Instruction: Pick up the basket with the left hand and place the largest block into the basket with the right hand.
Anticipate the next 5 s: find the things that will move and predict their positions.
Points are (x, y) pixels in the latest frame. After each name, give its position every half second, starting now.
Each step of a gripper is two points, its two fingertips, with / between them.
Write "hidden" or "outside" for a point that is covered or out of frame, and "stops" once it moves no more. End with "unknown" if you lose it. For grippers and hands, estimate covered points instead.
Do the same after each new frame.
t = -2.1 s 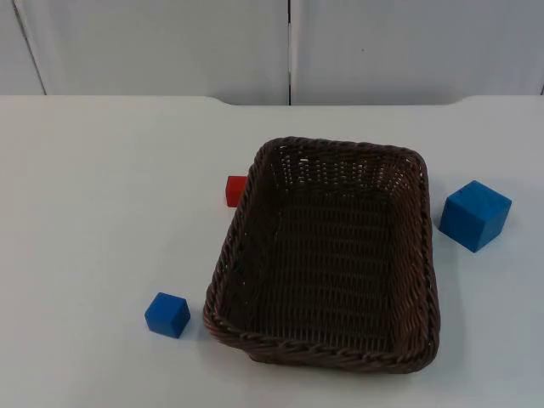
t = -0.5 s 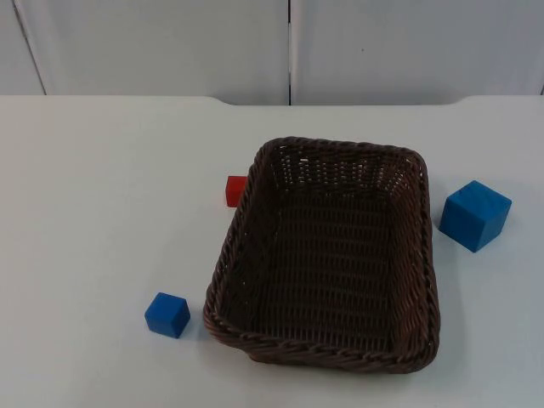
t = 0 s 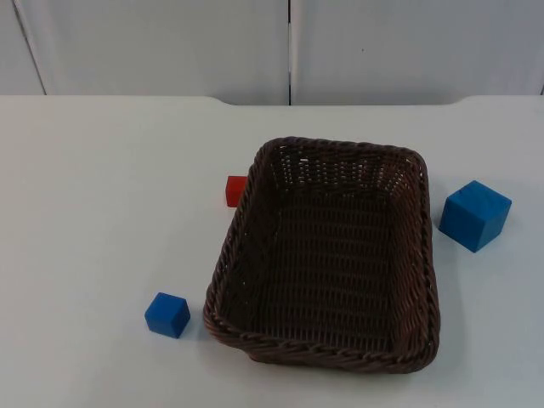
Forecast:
robot's left gripper: outside outside outside outside outside outside outside outside/(20, 18) outside/(69, 2) (98, 50)/(177, 53) (179, 145)/(250, 153)

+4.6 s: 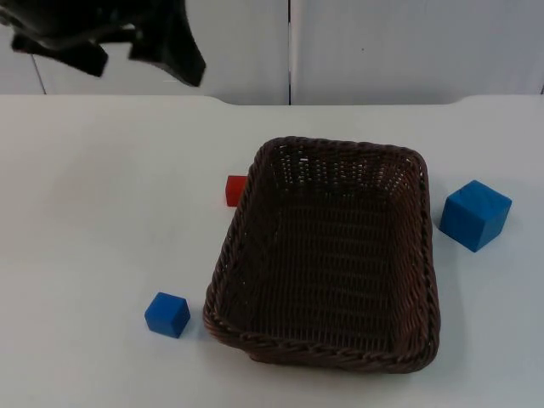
brown wicker basket: (327, 254) (327, 254) (327, 254) (327, 254) (326, 254) (323, 251) (324, 210) (330, 122) (302, 157) (272, 191) (235, 213)
robot's left gripper: (116, 69)/(193, 73) (183, 159)/(253, 168) (189, 213)/(259, 218) (215, 242)/(283, 240) (228, 253)/(278, 251) (252, 258)/(263, 258) (258, 193)/(268, 192) (255, 95)/(266, 93) (226, 144)/(238, 141) (192, 164)/(205, 161) (134, 202)/(148, 198)

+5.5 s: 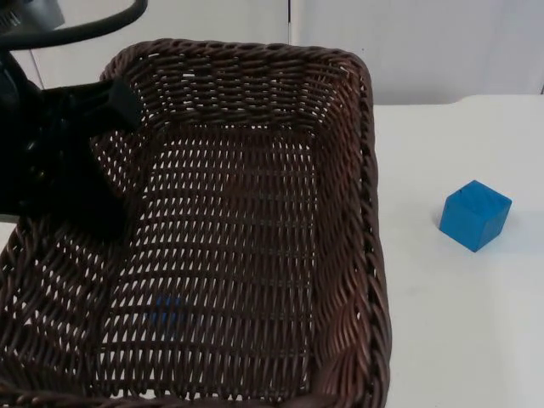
robot's right gripper: outside outside outside outside outside outside outside outside (486, 172)/(542, 145) (462, 197)/(517, 172) (445, 237)/(498, 216)

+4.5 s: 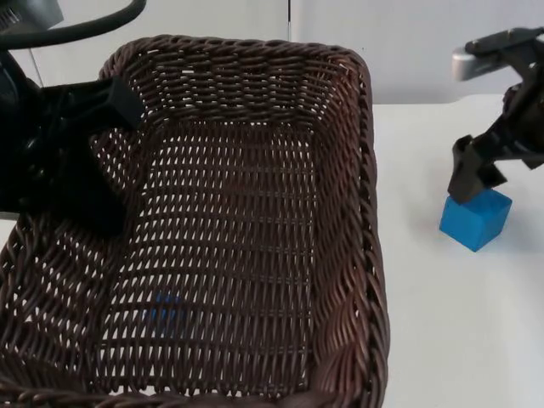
large blue cube: (475, 215) (475, 215) (478, 215) (495, 173) hidden hidden (525, 0) (457, 32) (342, 85) (275, 133) (277, 155)
robot's right gripper: (462, 197)/(517, 172) (445, 237)/(498, 216) (446, 241)/(495, 222) (462, 211)/(492, 201) (510, 101)/outside outside outside outside (256, 74)/(294, 55) (247, 147)/(282, 124) (236, 146)/(291, 112)

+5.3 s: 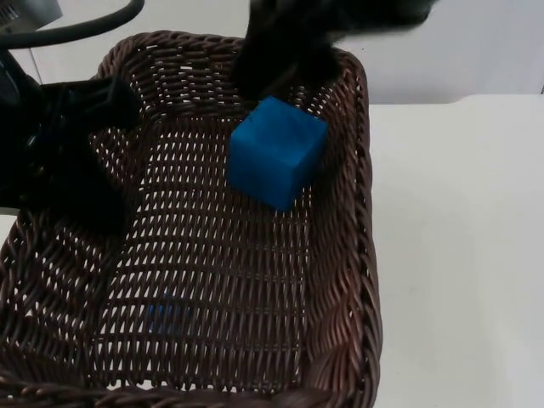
brown wicker basket: (192, 227) (193, 220) (222, 211) (270, 203) (318, 194) (373, 214) (383, 204) (379, 211) (384, 234) stops
large blue cube: (277, 153) (277, 146) (295, 142) (325, 140) (355, 138) (404, 164) (401, 159) (394, 167) (390, 194) stops
robot's left gripper: (100, 216)/(113, 212) (100, 216)/(113, 212) (118, 192)/(131, 187) (205, 215)/(216, 210) (241, 216)/(251, 211) (298, 237)/(307, 233) (304, 224)/(312, 219) (301, 228)/(309, 223) (292, 237)/(331, 215) (264, 188)/(306, 169) (232, 103)/(279, 86)
robot's right gripper: (257, 57)/(315, 23) outside outside outside outside outside outside outside outside stops

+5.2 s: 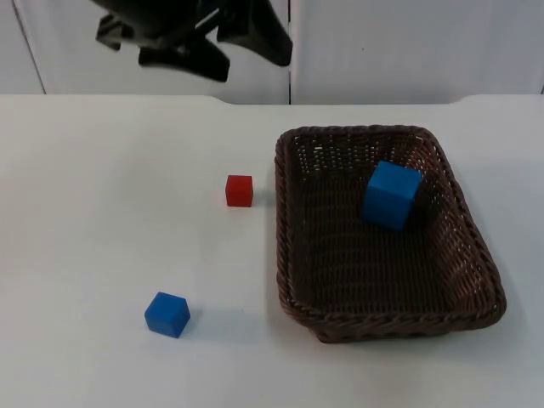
robot's left gripper: (236, 68)/(286, 53) (183, 12)/(242, 2) outside outside outside outside outside outside outside outside outside

